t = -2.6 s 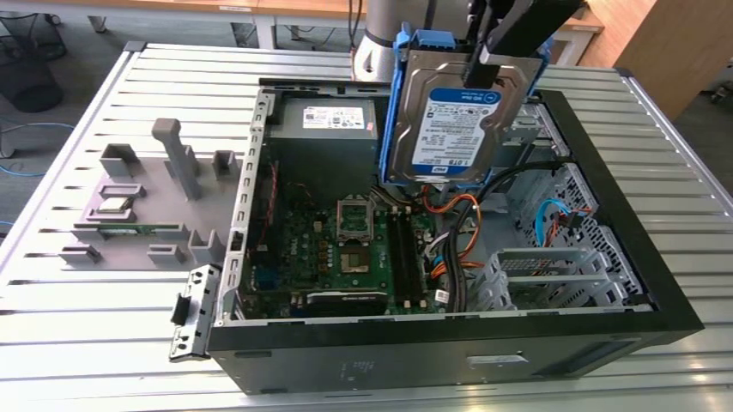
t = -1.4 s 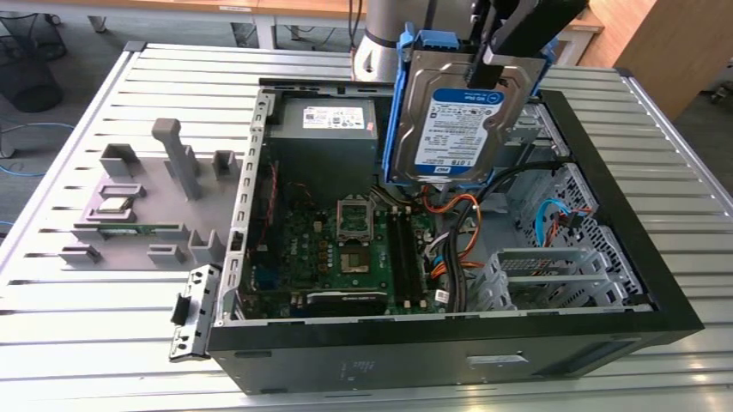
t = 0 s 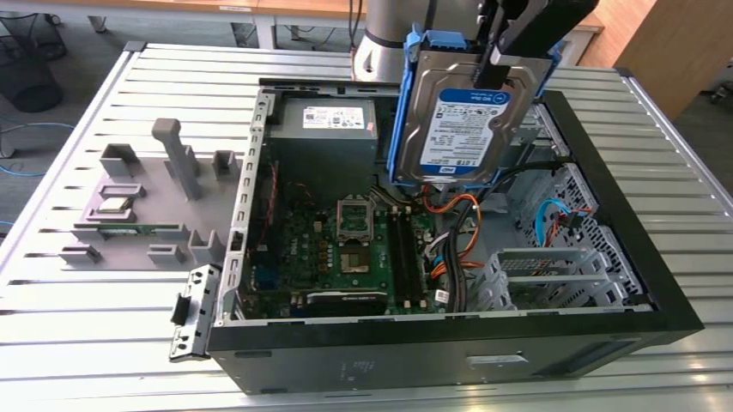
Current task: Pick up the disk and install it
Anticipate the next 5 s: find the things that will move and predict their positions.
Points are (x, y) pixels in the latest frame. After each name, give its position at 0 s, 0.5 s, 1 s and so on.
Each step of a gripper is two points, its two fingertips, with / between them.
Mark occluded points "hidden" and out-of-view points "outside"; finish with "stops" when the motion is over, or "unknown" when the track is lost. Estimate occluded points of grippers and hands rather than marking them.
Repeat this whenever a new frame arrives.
hard disk in blue caddy: (466, 113) (467, 113) (468, 113) (469, 113) (476, 114) (482, 116) (485, 121) (488, 128) (493, 137) (497, 145) (501, 153)
gripper: (478, 65)/(485, 84) (480, 65)/(486, 84) (480, 65)/(487, 84) (482, 65)/(489, 85) (492, 66)/(499, 85) (496, 67)/(503, 87) (499, 73)/(507, 93) (502, 79)/(510, 100) (506, 86)/(514, 108) (511, 95)/(520, 117) (516, 104)/(525, 127)

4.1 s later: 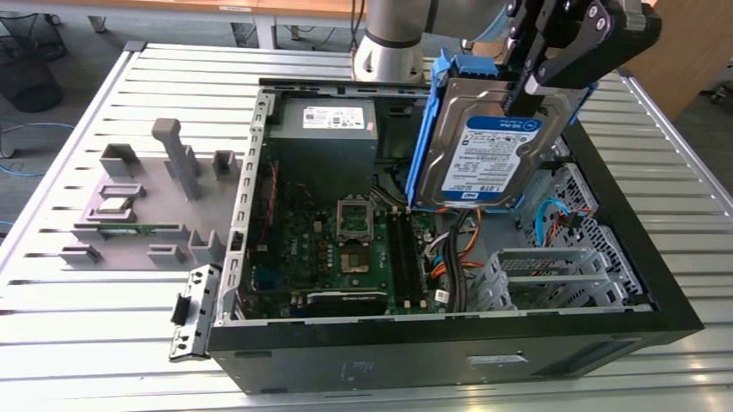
hard disk in blue caddy: (494, 138) (498, 147) (502, 154) (507, 158) (515, 160) (530, 162) (540, 167) (549, 173) (561, 178) (574, 183) (581, 187)
gripper: (507, 88)/(515, 110) (512, 97)/(521, 119) (517, 105)/(526, 129) (519, 109)/(528, 133) (530, 110)/(540, 134) (547, 111)/(559, 136) (559, 117)/(571, 142) (570, 123)/(583, 149) (581, 129)/(595, 155) (596, 133)/(611, 159) (614, 138)/(629, 164)

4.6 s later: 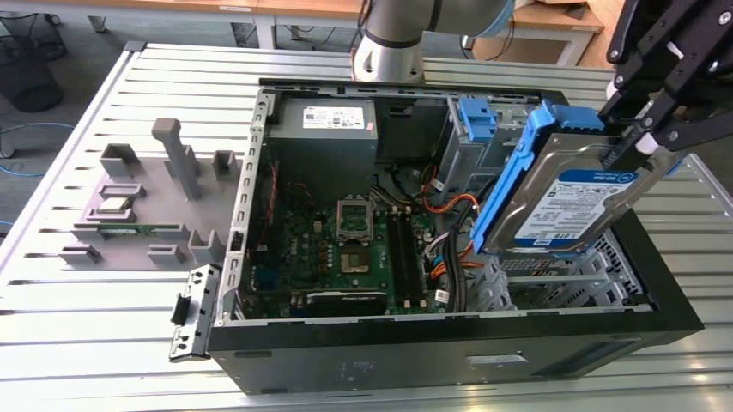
hard disk in blue caddy: (576, 184) (583, 188) (590, 192) (596, 195) (603, 199) (605, 202) (603, 205) stops
gripper: (600, 134)/(614, 160) (617, 139)/(633, 165) (631, 143)/(648, 170) (636, 148)/(652, 175) (638, 151)/(654, 178) (639, 155)/(655, 182) (635, 159)/(650, 186) stops

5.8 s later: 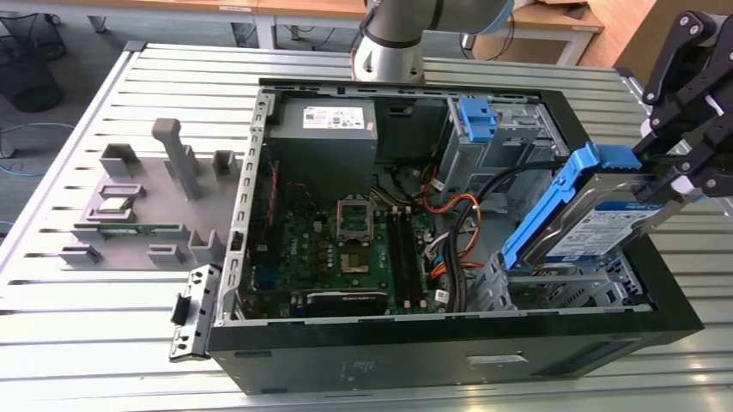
hard disk in blue caddy: (604, 211) (604, 212) (602, 213) (600, 214) (600, 215) (599, 216) (597, 217) (594, 220) (592, 223) (588, 228) (584, 233)
gripper: (634, 165)/(650, 192) (636, 166)/(651, 193) (633, 169)/(648, 196) (632, 171)/(647, 197) (632, 171)/(646, 197) (631, 170)/(646, 197) (629, 173)/(643, 200) (625, 178)/(639, 204) (620, 183)/(633, 210) (614, 190)/(627, 216) (608, 196)/(621, 222)

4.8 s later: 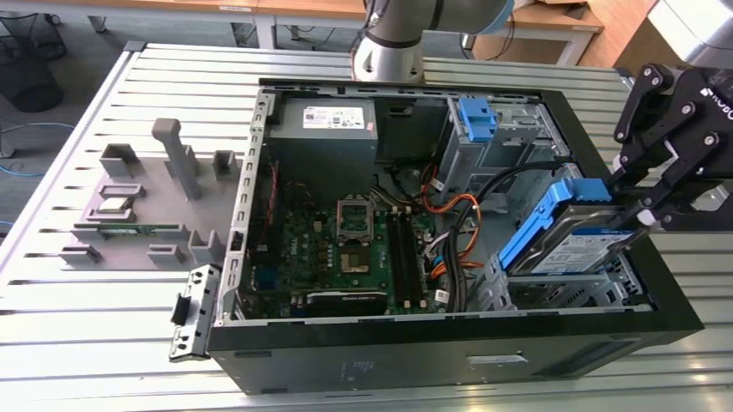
hard disk in blue caddy: (585, 231) (581, 235) (577, 240) (573, 243) (569, 248) (565, 252) (561, 256) (557, 261) (553, 265) (549, 269) (545, 273)
gripper: (610, 194)/(623, 220) (605, 200)/(617, 226) (600, 206)/(612, 231) (595, 211)/(607, 236) (591, 216)/(602, 241) (588, 220)/(598, 245) (587, 221)/(598, 246) (586, 219)/(599, 248) (586, 218)/(599, 249) (584, 221)/(597, 252) (580, 224)/(593, 255)

